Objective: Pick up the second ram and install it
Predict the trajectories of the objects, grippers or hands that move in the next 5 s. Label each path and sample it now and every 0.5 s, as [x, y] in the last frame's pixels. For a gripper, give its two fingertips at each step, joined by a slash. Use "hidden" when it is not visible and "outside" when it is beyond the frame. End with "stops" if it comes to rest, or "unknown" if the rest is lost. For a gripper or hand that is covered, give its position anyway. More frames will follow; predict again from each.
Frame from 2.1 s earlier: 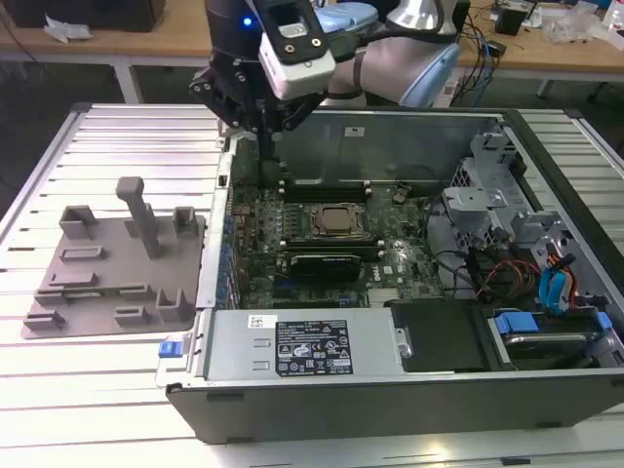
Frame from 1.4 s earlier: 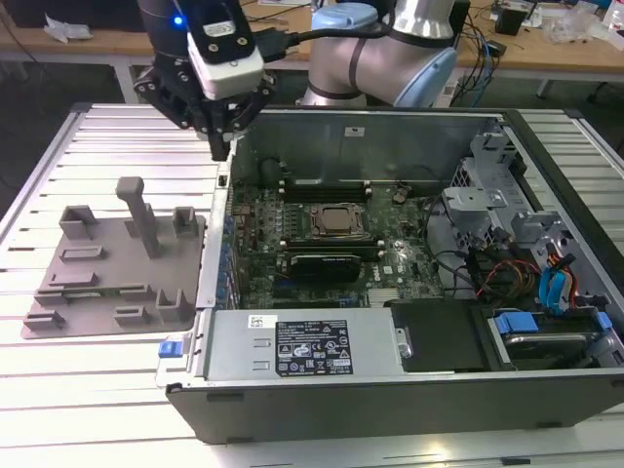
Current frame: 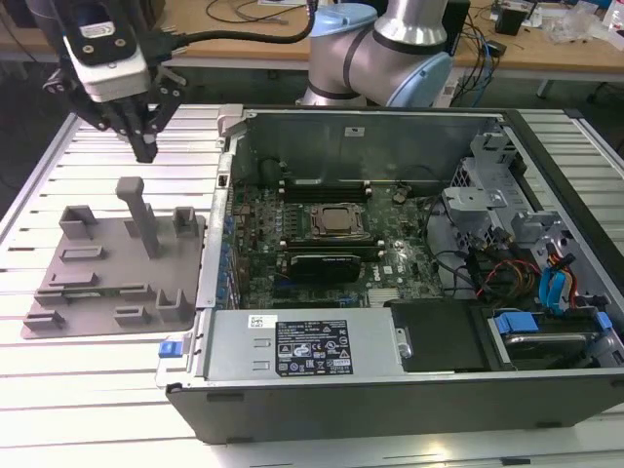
gripper: [153, 158]/[153, 158] [132, 160]/[132, 160] [120, 176]/[120, 176] [90, 197]/[90, 197] [67, 198]/[67, 198] stops

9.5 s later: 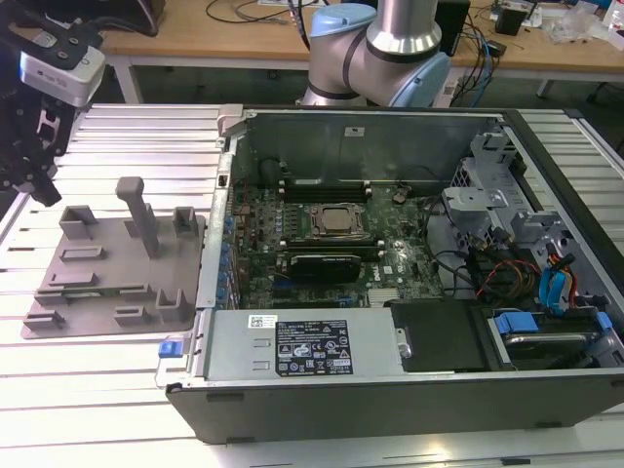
gripper: [57, 198]/[57, 198] [56, 198]/[56, 198] [55, 198]/[55, 198] [55, 199]/[55, 199] [54, 199]/[54, 199] [54, 199]/[54, 199] [53, 199]/[53, 199] [52, 200]/[52, 200] [52, 200]/[52, 200] [56, 194]/[49, 206] [59, 190]/[46, 212]

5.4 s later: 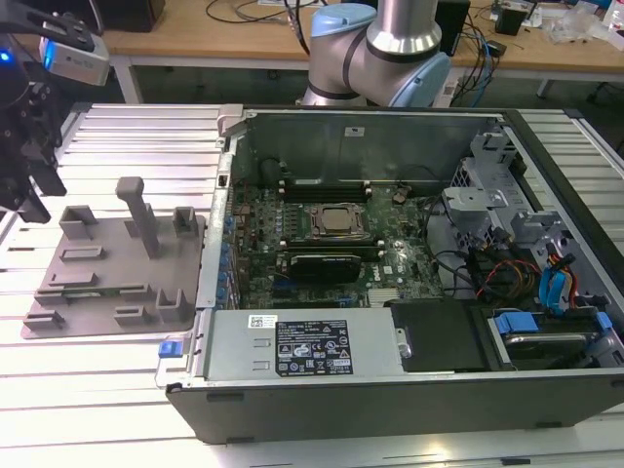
gripper: [61, 194]/[49, 216] [64, 200]/[52, 222] [67, 206]/[55, 228] [69, 211]/[58, 232] [70, 214]/[59, 235] [72, 217]/[61, 239] [75, 223]/[64, 244] [76, 226]/[66, 247] [78, 230]/[68, 251] [80, 233]/[69, 254] [81, 236]/[71, 257]

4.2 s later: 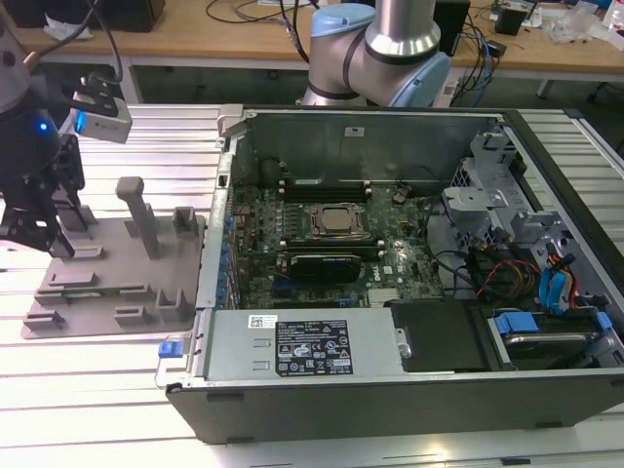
gripper: [79, 231]/[68, 253] [80, 234]/[70, 256] [82, 238]/[72, 259] [84, 243]/[75, 264] [86, 247]/[77, 268] [88, 251]/[79, 272] [90, 255]/[81, 276] [92, 258]/[82, 279] [94, 262]/[85, 283] [96, 266]/[87, 287] [98, 272]/[90, 293]

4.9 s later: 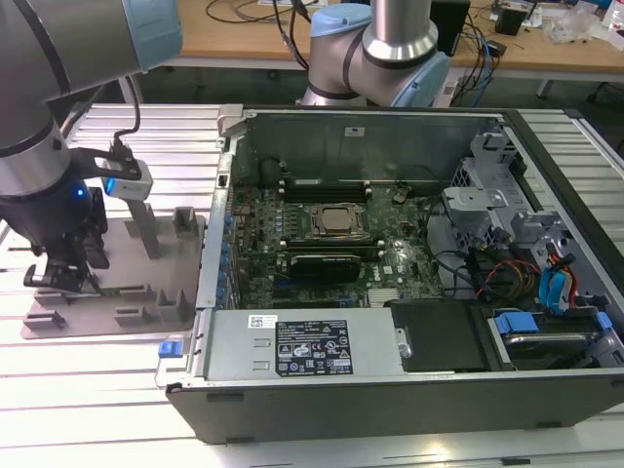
gripper: [98, 271]/[89, 292] [100, 276]/[92, 297] [102, 279]/[94, 300] [92, 281]/[84, 301] [90, 285]/[83, 305] [92, 289]/[85, 309] [89, 299]/[89, 299] [89, 299]/[89, 299] [89, 299]/[89, 299] [88, 297]/[88, 298] [86, 293]/[86, 293]

